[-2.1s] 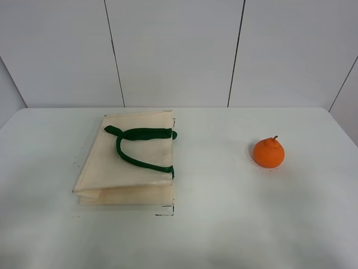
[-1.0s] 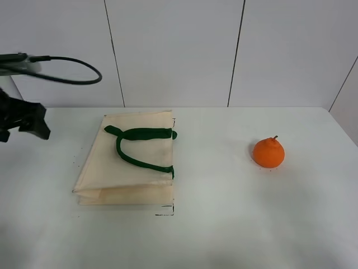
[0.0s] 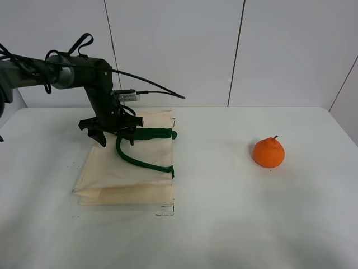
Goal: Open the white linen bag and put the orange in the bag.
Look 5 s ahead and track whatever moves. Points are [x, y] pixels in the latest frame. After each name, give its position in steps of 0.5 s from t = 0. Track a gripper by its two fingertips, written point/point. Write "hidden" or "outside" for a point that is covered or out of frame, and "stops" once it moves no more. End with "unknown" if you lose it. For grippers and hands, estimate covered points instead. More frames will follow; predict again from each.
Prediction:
white linen bag with green handles: [130, 159] [130, 159] [130, 158] [129, 149] [130, 137] [138, 135] stops
orange: [268, 153] [268, 153] [268, 153] [268, 153] [268, 153] [268, 153] [268, 153] [267, 138] [244, 102] [191, 93] [149, 124]
left gripper: [104, 147]/[132, 145] [116, 157]/[136, 156] [122, 137]/[126, 137] [109, 67]/[113, 67] [99, 29]/[103, 30] stops
right gripper: outside outside outside outside outside [278, 142]/[316, 138] [258, 148]/[287, 143] [259, 137]/[281, 132] [240, 100]/[258, 93] [187, 92]/[205, 85] [144, 117]/[165, 113]

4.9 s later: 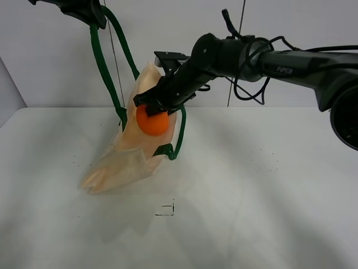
white linen bag with green handles: [138, 135] [139, 139] [141, 140] [141, 140] [141, 140] [141, 140] [141, 140] [141, 140] [141, 140] [144, 151] [142, 154]
orange: [152, 118] [139, 144] [131, 149] [131, 149] [131, 149] [131, 149] [131, 149] [131, 149] [131, 149] hidden hidden
left gripper: [101, 28]/[105, 29] [101, 28]/[105, 29] [101, 28]/[105, 29] [101, 28]/[105, 29] [101, 28]/[105, 29] [101, 28]/[105, 29] [101, 28]/[105, 29] [101, 28]/[105, 29] [101, 28]/[105, 29] [115, 75]/[120, 76] [123, 129]/[136, 128]
right gripper: [149, 116]/[167, 113] [130, 121]/[160, 116] [171, 114]/[203, 105] [217, 105]/[248, 100] [253, 101]/[286, 99] [290, 130]/[334, 126] [339, 195]/[355, 194] outside outside outside outside

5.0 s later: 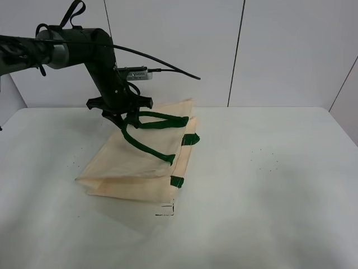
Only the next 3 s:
left gripper: [123, 129]/[136, 128] [88, 126]/[114, 126] [54, 125]/[84, 122] [34, 127]/[67, 123] outside outside outside

